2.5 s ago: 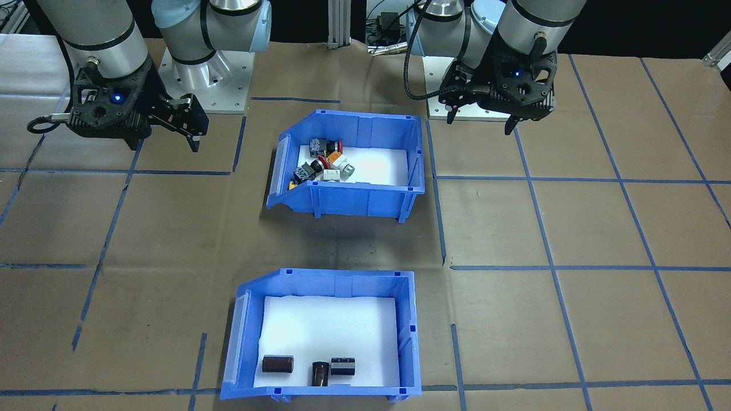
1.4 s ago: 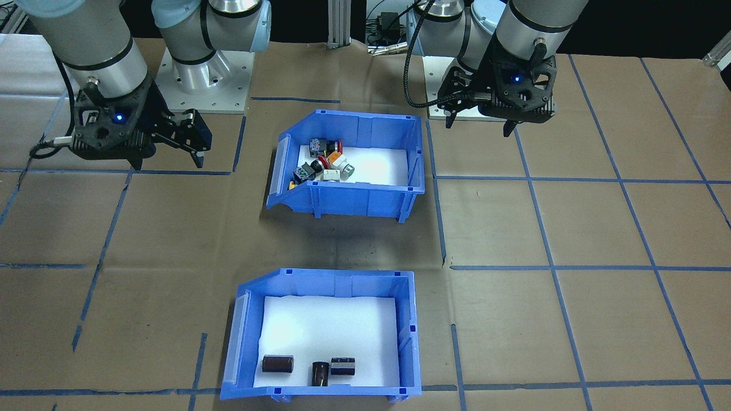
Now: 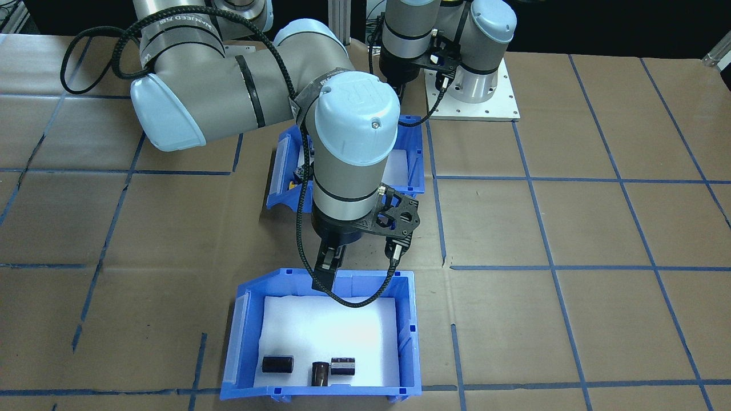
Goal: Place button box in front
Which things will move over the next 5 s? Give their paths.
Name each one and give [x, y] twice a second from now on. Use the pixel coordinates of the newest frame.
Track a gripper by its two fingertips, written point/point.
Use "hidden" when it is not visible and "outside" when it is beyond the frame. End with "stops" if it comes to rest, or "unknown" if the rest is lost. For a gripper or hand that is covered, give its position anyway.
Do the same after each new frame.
blue bin with push buttons: [348, 164] [348, 164] [348, 164] [348, 164] [348, 164] [356, 180] [367, 204] [378, 229] [362, 262] [339, 298] [324, 317]
blue bin with black cylinders: [323, 335] [323, 335] [323, 335] [323, 335] [323, 335] [272, 333] [196, 331] [119, 328] [105, 291] [108, 245] [115, 212]
left gripper: [331, 265]/[319, 290] [338, 278]/[329, 298] [344, 292]/[340, 307] [349, 304]/[349, 314] [347, 302]/[347, 310] [287, 296]/[286, 304] [200, 288]/[197, 296] [113, 280]/[108, 288] [100, 242]/[96, 250] [109, 196]/[106, 204] [120, 164]/[118, 171]
right gripper: [392, 116]/[400, 100] [385, 124]/[391, 110] [378, 131]/[382, 119] [371, 137]/[374, 127] [364, 133]/[365, 125] [366, 146]/[367, 139] [373, 168]/[374, 160] [380, 189]/[381, 181] [369, 224]/[370, 216] [352, 263]/[354, 255] [341, 283]/[344, 275]

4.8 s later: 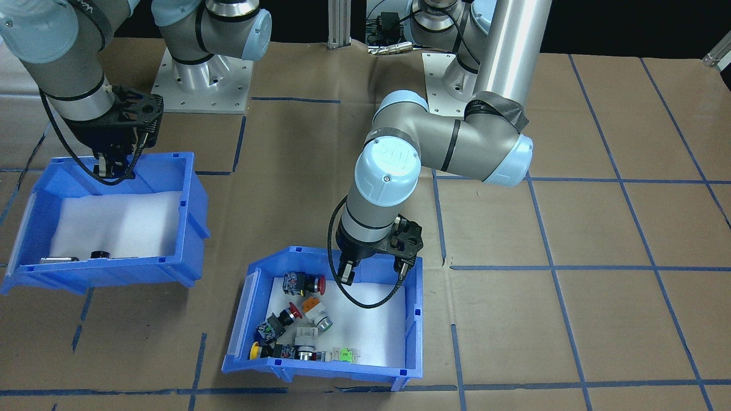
blue bin with black cylinders: [110, 220] [120, 204] [130, 189] [139, 178] [159, 170] [188, 165] [223, 162] [262, 162] [278, 167] [288, 174] [296, 179]
left gripper: [113, 172]/[111, 179] [127, 155]/[125, 162] [140, 140]/[138, 147] [149, 130]/[148, 137] [170, 123]/[169, 130] [202, 120]/[201, 126] [237, 118]/[237, 125] [277, 120]/[277, 126] [293, 125]/[293, 132] [304, 132]/[304, 138] [304, 137]/[307, 142]
right gripper: [344, 283]/[346, 275] [339, 284]/[341, 276] [341, 278]/[347, 267] [366, 254]/[385, 234] [406, 211]/[438, 190] [457, 150]/[506, 135] [476, 120]/[534, 112] [465, 117]/[525, 117] stops

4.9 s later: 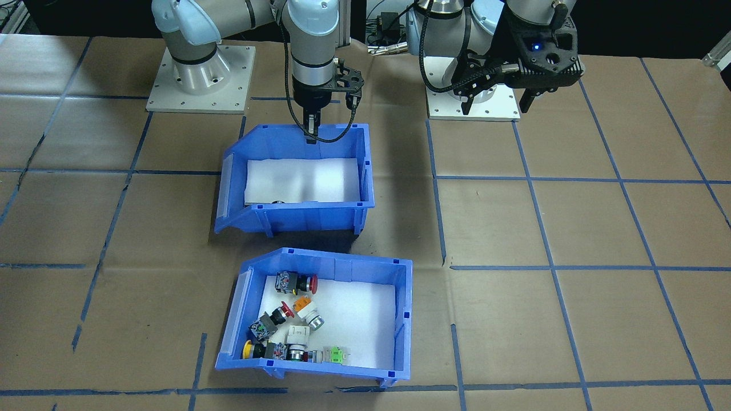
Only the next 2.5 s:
left gripper: [312, 137]/[312, 144] [268, 140]/[285, 132] [225, 142]/[257, 120] [186, 144]/[232, 118] [153, 143]/[209, 132] [132, 143]/[195, 140]

